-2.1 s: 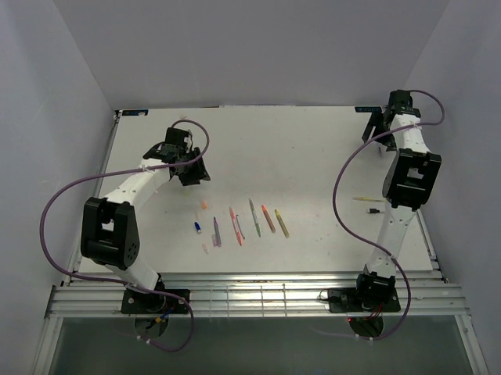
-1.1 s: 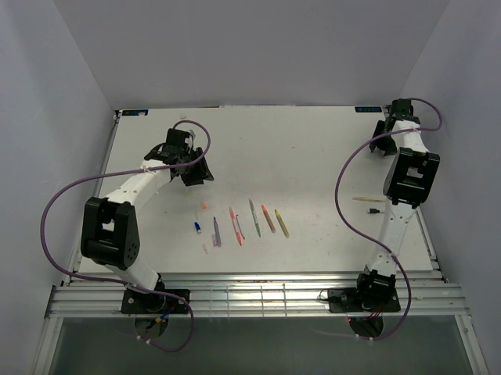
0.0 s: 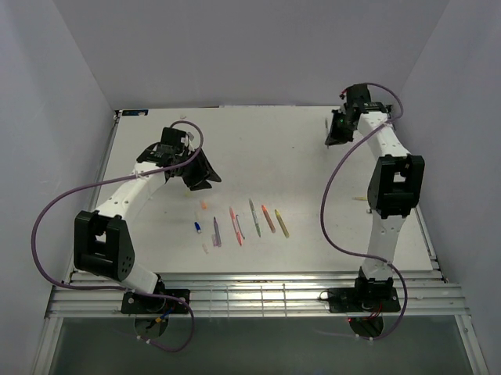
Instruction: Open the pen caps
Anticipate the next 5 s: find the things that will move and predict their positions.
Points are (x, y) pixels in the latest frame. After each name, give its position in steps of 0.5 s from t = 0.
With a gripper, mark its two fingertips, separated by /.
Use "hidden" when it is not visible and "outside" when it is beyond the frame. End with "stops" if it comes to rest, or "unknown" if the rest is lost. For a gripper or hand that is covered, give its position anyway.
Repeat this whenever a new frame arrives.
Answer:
purple pen: (326, 134) (278, 183) (252, 205) (249, 204) (245, 203) (243, 205) (243, 205) (261, 219) (272, 217) (259, 215) (254, 218)
translucent purple pen cap: (327, 147) (287, 197) (264, 219) (262, 218) (258, 217) (254, 221) (254, 221) (273, 233) (283, 232) (270, 230) (266, 231)
robot's left gripper: (212, 186)/(221, 180) (226, 180)/(234, 171) (238, 193)/(246, 184) (236, 196)/(244, 187) (239, 193)/(242, 191) (240, 191)/(241, 190) (241, 191)/(242, 190) (229, 179)/(230, 178) (225, 177)/(226, 176) stops
robot's right gripper: (328, 144)/(329, 144) (266, 212)/(267, 212) (257, 214)/(258, 213) (255, 212)/(256, 212) (251, 210)/(252, 209) (240, 204)/(244, 203) (237, 205)/(238, 205) (257, 224)/(257, 223) (272, 210)/(273, 209) (250, 214)/(251, 213) (248, 218)/(249, 217)

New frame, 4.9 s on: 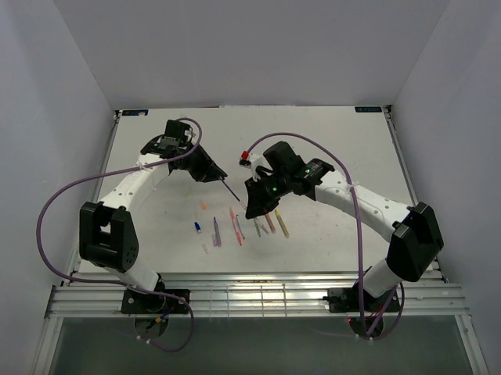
purple pen: (254, 217) (254, 220) (253, 219) (252, 218) (246, 212) (238, 203) (236, 201) (237, 200) (239, 199) stops
translucent purple pen cap: (265, 230) (266, 234) (265, 233) (264, 232) (258, 226) (249, 218) (247, 216) (247, 216) (250, 215) stops
robot's left gripper: (225, 177)/(226, 176) (226, 177)/(226, 176) (226, 179)/(226, 178) (226, 180)/(226, 179) (226, 181)/(227, 180) (230, 183)/(231, 182) (229, 184)/(230, 183) (230, 184)/(231, 183) (235, 184)/(236, 183) (236, 185)/(237, 184) (231, 194)/(244, 182)
robot's right gripper: (247, 215)/(248, 215) (248, 219)/(249, 218) (247, 219)/(248, 218) (246, 216)/(246, 216) (242, 213)/(243, 212) (229, 199)/(230, 199) (230, 200)/(231, 199) (231, 199)/(232, 199) (234, 198)/(235, 197) stops

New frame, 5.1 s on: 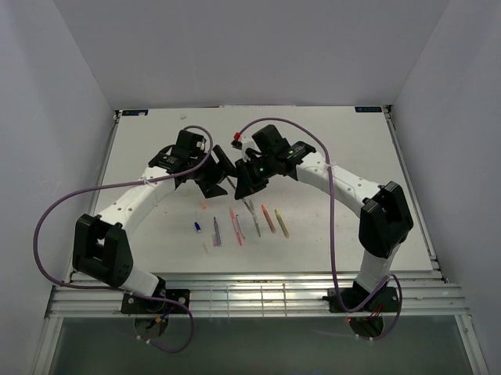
purple pen: (241, 197) (250, 183) (241, 171) (239, 170) (238, 168) (237, 164) (244, 162) (257, 162) (270, 162) (285, 177) (299, 204)
translucent purple pen cap: (252, 213) (257, 200) (245, 188) (242, 188) (241, 185) (238, 183) (236, 187) (235, 195) (233, 203) (226, 202) (219, 195)
robot's left gripper: (229, 192)/(244, 177) (210, 174)/(223, 161) (235, 194)/(247, 185) (240, 188)/(249, 181) (246, 186)/(248, 185) (247, 185)/(247, 185) (241, 187)/(241, 187) (244, 211)/(244, 211) (240, 218)/(240, 218) (228, 198)/(228, 198) (223, 190)/(223, 190)
robot's right gripper: (236, 197)/(236, 196) (243, 192)/(245, 191) (235, 164)/(236, 165) (233, 167)/(233, 168) (232, 166)/(233, 167) (234, 164)/(235, 164) (232, 164)/(232, 165) (245, 141)/(246, 142) (262, 143)/(262, 143) (286, 185)/(288, 185) (301, 210)/(302, 210)

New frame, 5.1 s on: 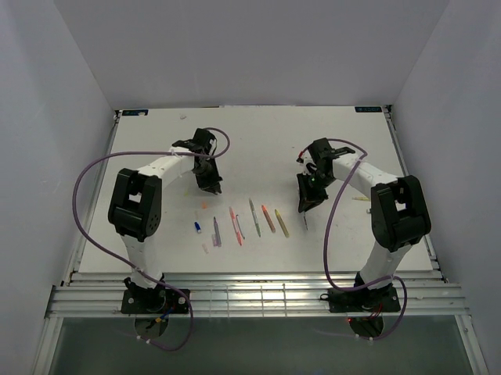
purple pen: (303, 211) (292, 215) (282, 219) stops
translucent purple pen cap: (218, 193) (213, 196) (208, 198) stops
thin yellow pen: (375, 200) (375, 200) (375, 200) (375, 200) (375, 200) (375, 200) (375, 200) (375, 200) (375, 199) (365, 190) (307, 164)
translucent yellow pen cap: (358, 198) (358, 198) (358, 198) (358, 198) (358, 198) (358, 198) (358, 198) (358, 198) (358, 199) (352, 197) (302, 173)
robot's left gripper: (219, 192)/(219, 192) (209, 199)/(209, 199) (206, 199)/(207, 198) (203, 199)/(208, 198) (202, 184)/(211, 182) (211, 172)/(221, 170) (226, 170)/(237, 169) (224, 177)/(236, 176) (223, 177)/(235, 176) (222, 179)/(235, 178) (232, 176)/(243, 173)
robot's right gripper: (301, 211)/(302, 211) (295, 214)/(297, 214) (292, 215)/(296, 215) (289, 210)/(294, 210) (297, 182)/(304, 183) (364, 176)/(372, 182) (368, 177)/(376, 187) (367, 188)/(375, 198) (367, 194)/(373, 203) (366, 195)/(367, 195) (297, 169)/(297, 169)

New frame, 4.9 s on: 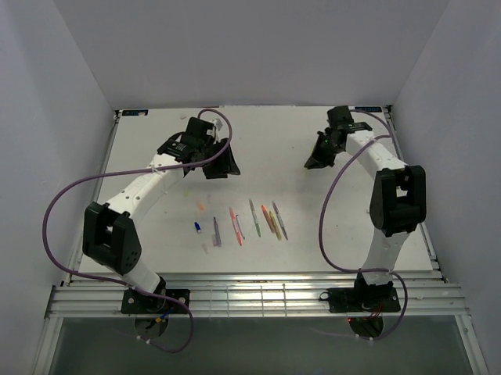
thin yellow pen: (309, 163) (292, 171) (275, 178) (267, 178) (262, 176) (260, 177) (259, 180) (260, 178) (261, 173) (268, 152) (280, 126)
translucent yellow pen cap: (304, 172) (290, 183) (275, 194) (268, 195) (263, 194) (260, 194) (258, 196) (259, 196) (260, 194) (258, 202) (253, 217)
robot's left gripper: (228, 175)/(240, 172) (246, 189)/(253, 183) (248, 187)/(254, 181) (257, 194)/(264, 188) (262, 192)/(267, 188) (264, 193)/(266, 191) (264, 194)/(265, 193) (263, 196)/(266, 193) (263, 196)/(264, 195) (264, 190)/(264, 189) (255, 217)/(256, 216)
robot's right gripper: (308, 166)/(309, 167) (274, 181)/(274, 181) (271, 182)/(271, 182) (266, 180)/(266, 180) (259, 178)/(259, 178) (258, 180)/(259, 180) (259, 181)/(259, 181) (259, 181)/(259, 181) (259, 180)/(259, 180) (263, 167)/(263, 167) (276, 131)/(276, 132)

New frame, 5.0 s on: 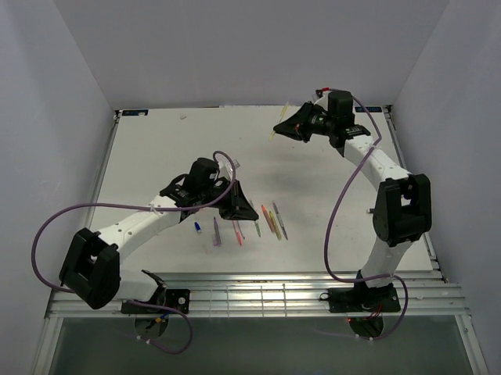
thin yellow pen: (279, 121) (296, 185) (300, 211) (297, 218) (294, 224) (286, 226) stops
translucent yellow pen cap: (255, 218) (223, 205) (208, 198) (202, 195) (197, 192) stops
robot's left gripper: (257, 217)/(258, 217) (222, 198)/(223, 197) (210, 194)/(211, 194) (197, 194)/(198, 194) (197, 191)/(198, 191) (194, 192)/(200, 189) (191, 183)/(200, 179) (200, 177)/(209, 172) (203, 185)/(212, 180) stops
robot's right gripper: (275, 129)/(276, 129) (300, 198)/(300, 198) (297, 224)/(297, 224) (296, 226)/(296, 226) (296, 227)/(299, 228) (295, 228)/(299, 228) (300, 183)/(311, 188) (364, 183)/(375, 197) (375, 201)/(386, 215) (376, 206)/(386, 219) (385, 210)/(391, 217)

